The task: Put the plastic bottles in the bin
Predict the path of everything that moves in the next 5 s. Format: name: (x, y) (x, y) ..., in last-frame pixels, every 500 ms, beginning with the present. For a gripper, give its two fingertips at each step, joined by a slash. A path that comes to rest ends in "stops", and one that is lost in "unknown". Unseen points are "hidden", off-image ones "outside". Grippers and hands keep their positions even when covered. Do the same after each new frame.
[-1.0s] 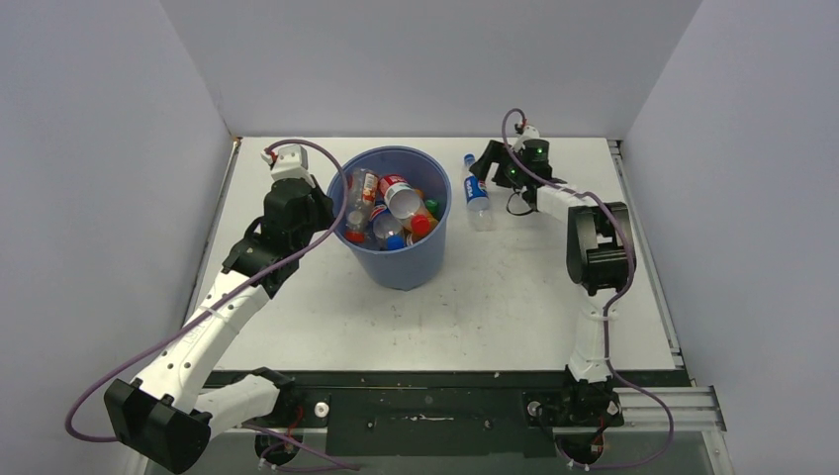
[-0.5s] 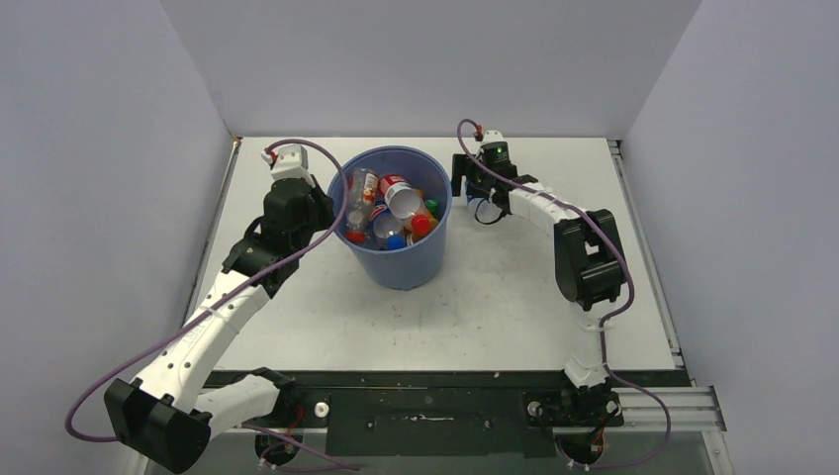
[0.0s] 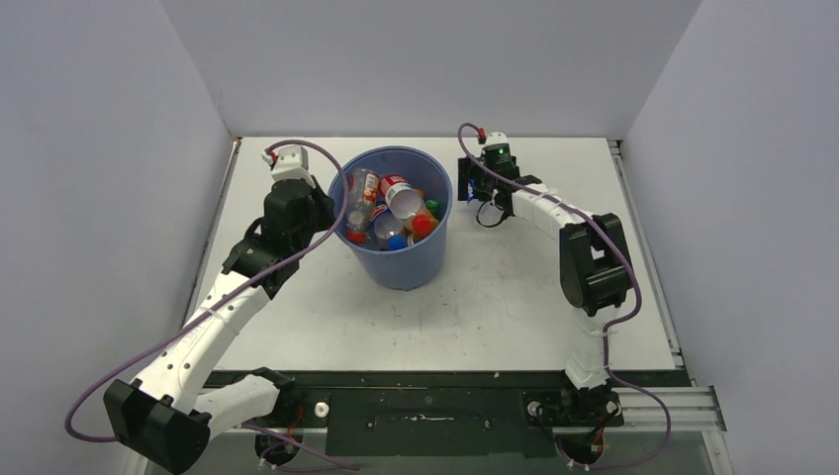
clear Pepsi bottle with blue cap: (477, 190) (479, 186) (490, 177) (524, 149) (535, 135) (495, 170) (474, 190) (443, 187) (398, 170) (393, 176) (397, 192)
blue plastic bin: (392, 217) (403, 219) (410, 220) stops
robot's left gripper: (329, 203)/(332, 202) (344, 199)/(347, 199) (347, 204)/(356, 202) (333, 208)/(374, 202) (356, 141)/(383, 152) (429, 141)/(443, 160) (442, 110)/(451, 131) (458, 132)/(462, 140) (350, 122)/(365, 132) (402, 179)/(412, 193) (397, 183)/(423, 224)
robot's right gripper: (462, 192)/(494, 189) (462, 212)/(495, 209) (476, 218)/(496, 218) (499, 189)/(521, 195) (513, 177)/(534, 170) (483, 234)/(496, 211) (475, 251)/(486, 226) (469, 258)/(488, 220) (499, 239)/(528, 211) (495, 243)/(524, 219) (495, 243)/(524, 220)

